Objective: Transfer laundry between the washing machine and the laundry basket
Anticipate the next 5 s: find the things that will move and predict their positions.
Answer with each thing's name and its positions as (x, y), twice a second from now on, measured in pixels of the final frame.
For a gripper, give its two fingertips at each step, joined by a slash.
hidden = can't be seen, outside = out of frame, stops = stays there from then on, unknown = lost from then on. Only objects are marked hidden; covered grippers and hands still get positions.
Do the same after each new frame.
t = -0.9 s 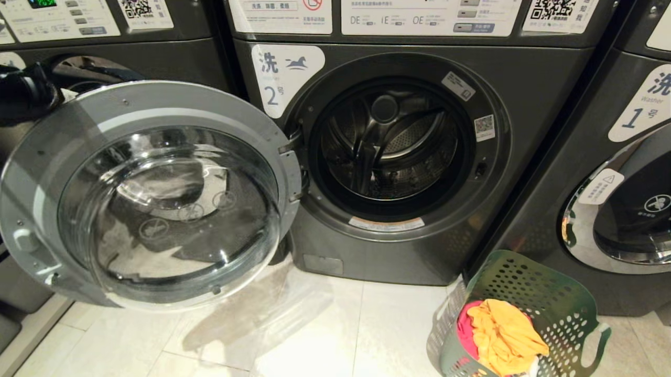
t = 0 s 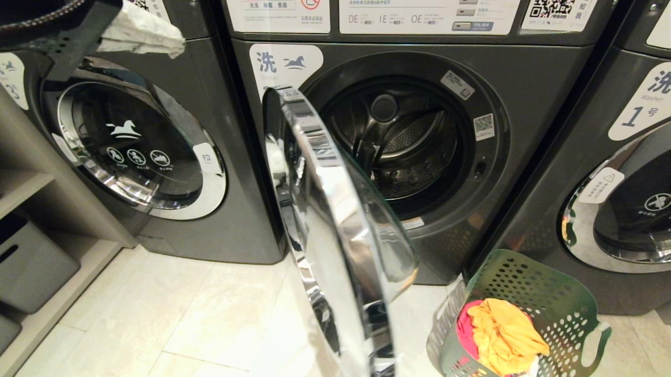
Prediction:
round glass washer door: (333, 237) (396, 178) (398, 152) (396, 149) stops
robot's left gripper: (191, 46)/(194, 45) (151, 54)/(153, 53) outside outside outside outside outside outside outside outside outside
robot's right gripper: outside outside (610, 301)/(612, 300) (499, 226)/(501, 226) (486, 202)/(487, 201) (483, 180)/(484, 180) (482, 173)/(483, 173) (486, 167)/(488, 167) (489, 177)/(491, 177) (539, 254)/(540, 254) (619, 365)/(621, 364)

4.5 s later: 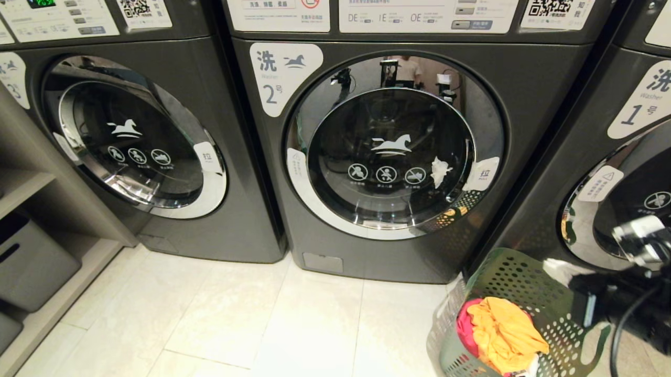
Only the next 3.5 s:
robot's right gripper: (546, 264)/(548, 264) (623, 375)/(625, 374) outside outside outside outside outside outside

